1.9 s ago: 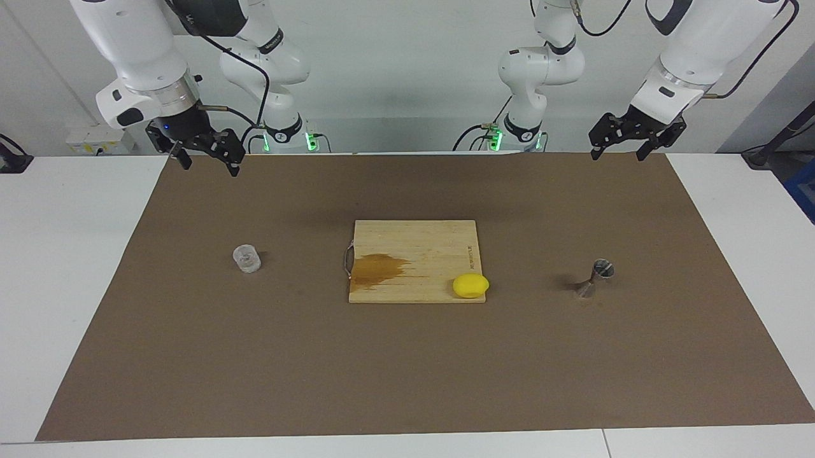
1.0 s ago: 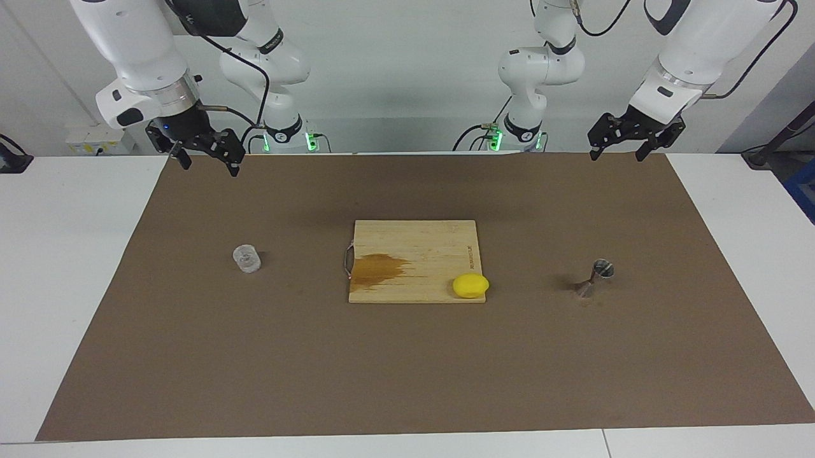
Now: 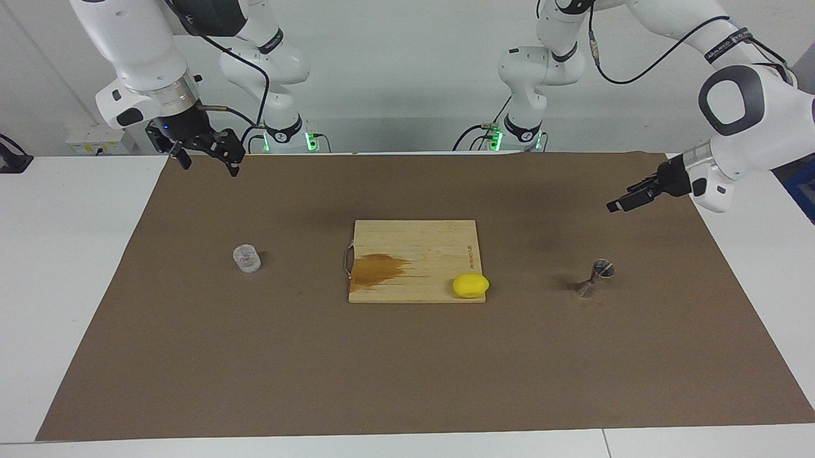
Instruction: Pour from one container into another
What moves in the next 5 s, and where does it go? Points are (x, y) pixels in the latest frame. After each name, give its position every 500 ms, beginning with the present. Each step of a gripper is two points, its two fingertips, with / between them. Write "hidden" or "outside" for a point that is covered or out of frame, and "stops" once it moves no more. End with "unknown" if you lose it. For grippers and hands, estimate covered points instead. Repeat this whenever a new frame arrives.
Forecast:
metal jigger: (595, 279) (595, 279) (595, 279) (595, 279) (595, 279) (595, 279) (595, 279) (594, 280) (590, 280) (564, 273) (502, 262)
robot's left gripper: (611, 208)/(629, 192) (630, 242)/(611, 214) (640, 268)/(608, 242) (622, 276)/(589, 252) (623, 278)/(593, 257) (618, 280)/(592, 263) (616, 281)/(592, 266) (611, 280)/(593, 269) (608, 280)/(591, 268) (589, 274)/(571, 259) (516, 262)/(502, 245)

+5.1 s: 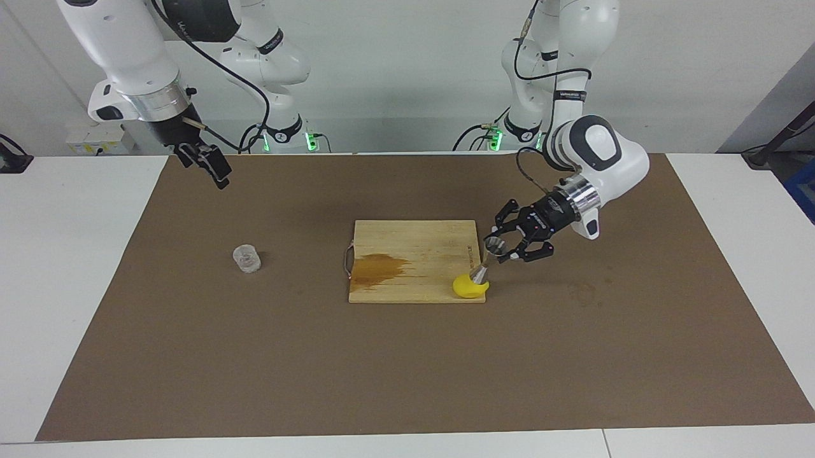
metal jigger: (486, 260) (428, 256) (399, 254) (392, 254) stops
robot's left gripper: (500, 261)/(487, 244) (431, 256)/(419, 240) (401, 256)/(391, 241) (394, 256)/(385, 241) (397, 259)/(385, 239) (409, 260)/(390, 231) (438, 239)/(415, 210) (545, 257)/(514, 236) (629, 259)/(600, 243) (642, 241)/(641, 225) (623, 207)/(657, 199)
robot's right gripper: (191, 165)/(223, 184) (199, 177)/(211, 205) (212, 214)/(217, 244) (211, 232)/(211, 263) (206, 238)/(205, 269) (199, 244)/(197, 275) (202, 251)/(200, 281) (221, 250)/(220, 279) (239, 248)/(238, 277) (248, 246)/(248, 274) (251, 249)/(251, 270)

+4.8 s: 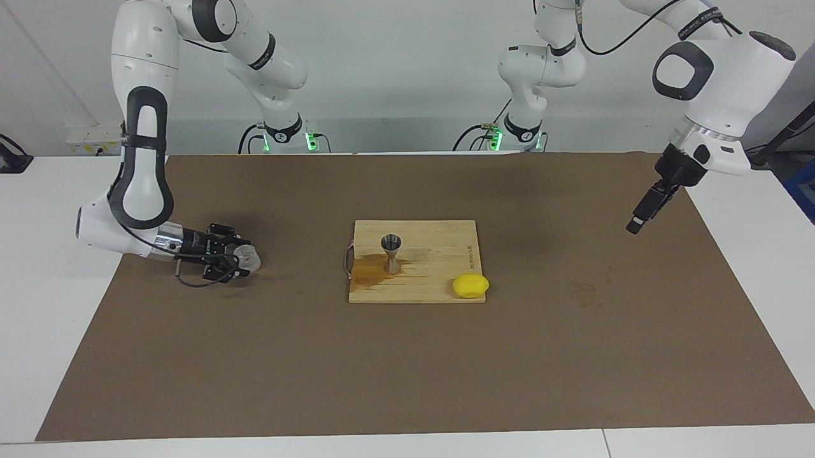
small clear cup: (247, 258) (247, 258) (246, 258) (245, 257) (257, 251) (279, 246) (297, 243) (338, 237) (360, 237) (362, 241) (363, 244)
robot's left gripper: (629, 217)/(656, 206) (613, 184)/(653, 178) (612, 173)/(653, 168) (611, 172)/(653, 167) (610, 171)/(651, 167) (606, 171)/(648, 167) (603, 166)/(645, 162) stops
robot's right gripper: (250, 247)/(250, 272) (253, 252)/(253, 267) (251, 252)/(251, 267) (250, 251)/(249, 267) (262, 245)/(261, 262) (284, 242)/(283, 261) (313, 236)/(313, 255) (345, 232)/(346, 251) (359, 231)/(363, 249) (360, 235)/(365, 253) (364, 237)/(371, 254)

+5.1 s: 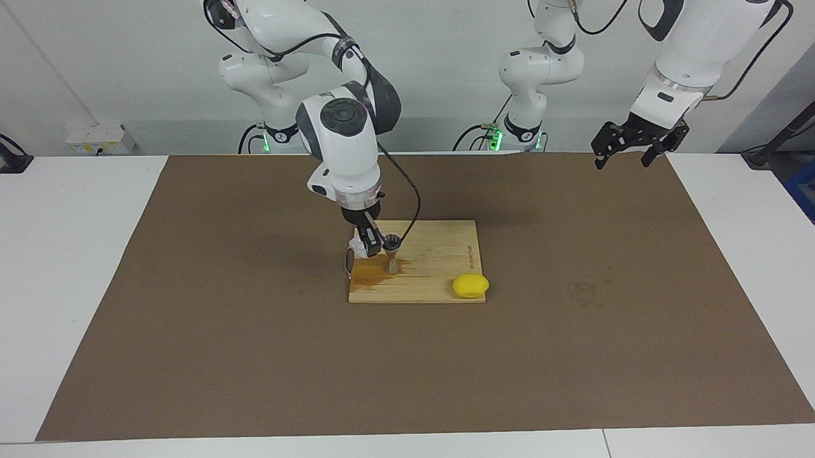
small clear cup: (364, 244) (367, 245) (370, 245) (373, 242) (376, 241) (376, 242) (373, 243) (369, 242) (335, 249) (297, 251) (273, 251)
robot's right gripper: (365, 238)/(371, 254) (367, 239)/(375, 254) (368, 240)/(378, 254) (369, 239)/(380, 253) (374, 237)/(384, 251) (373, 237)/(382, 252) (372, 237)/(379, 253) (372, 237)/(377, 254) (340, 247)/(343, 265) (298, 249)/(298, 266) (269, 246)/(269, 262)

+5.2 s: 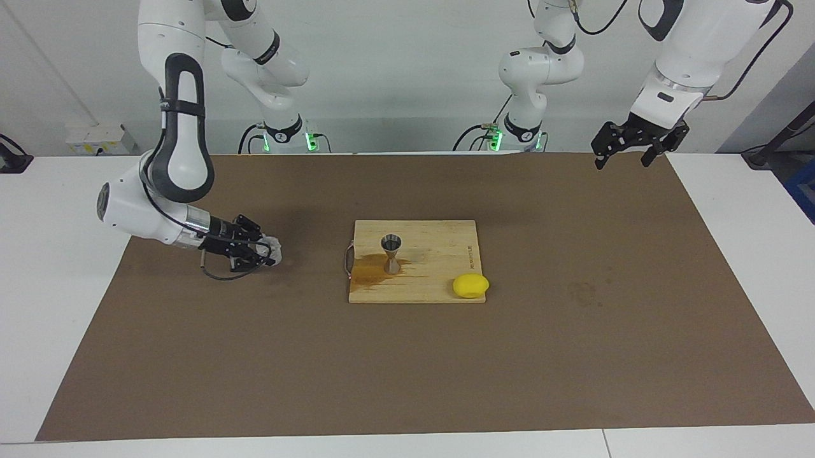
small clear cup: (269, 251) (237, 255) (233, 256) stops
robot's right gripper: (259, 247)/(259, 263) (241, 250)/(240, 265) (237, 252)/(235, 267) (225, 246)/(221, 274) (207, 228)/(202, 255) (217, 218)/(232, 237) (238, 215)/(272, 222) (211, 186)/(252, 192) (202, 167)/(245, 174) stops

